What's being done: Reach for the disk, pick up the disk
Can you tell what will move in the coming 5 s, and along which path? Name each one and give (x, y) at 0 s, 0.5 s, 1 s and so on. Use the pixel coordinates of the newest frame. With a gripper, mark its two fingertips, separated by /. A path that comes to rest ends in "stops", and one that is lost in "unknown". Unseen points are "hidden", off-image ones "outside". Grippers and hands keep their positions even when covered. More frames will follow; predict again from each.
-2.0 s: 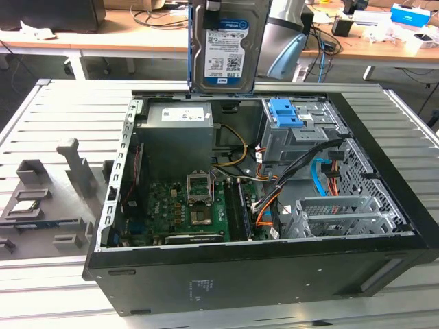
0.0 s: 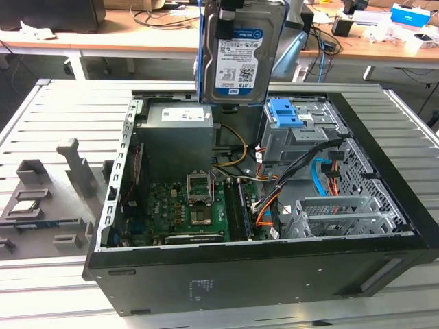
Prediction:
hard disk in blue caddy: (239, 52) (240, 55) (242, 58) (243, 61) (244, 66) (246, 71) (247, 75) (249, 80) (251, 86) (253, 93) (255, 101)
black two-finger gripper: (224, 38)/(223, 32) (225, 42)/(224, 35) (225, 45)/(225, 38) (226, 49)/(226, 42) (227, 54)/(227, 46) (228, 59)/(228, 51) (229, 64)/(229, 56) (230, 69)/(230, 60) (232, 75)/(231, 67) (234, 82)/(233, 73) (235, 89)/(234, 80)

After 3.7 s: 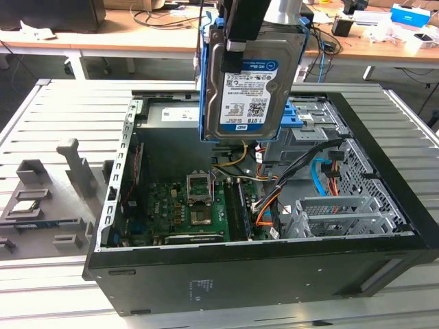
hard disk in blue caddy: (250, 82) (252, 89) (254, 96) (256, 104) (260, 115) (265, 127) (269, 138) (273, 150) (285, 155) (301, 155) (317, 156)
black two-finger gripper: (231, 71)/(230, 63) (233, 78)/(232, 69) (235, 85)/(233, 76) (236, 92)/(235, 82) (240, 105)/(239, 95) (245, 119)/(243, 108) (250, 133)/(247, 121) (254, 146)/(251, 133) (267, 152)/(264, 139) (285, 152)/(281, 139) (303, 153)/(299, 140)

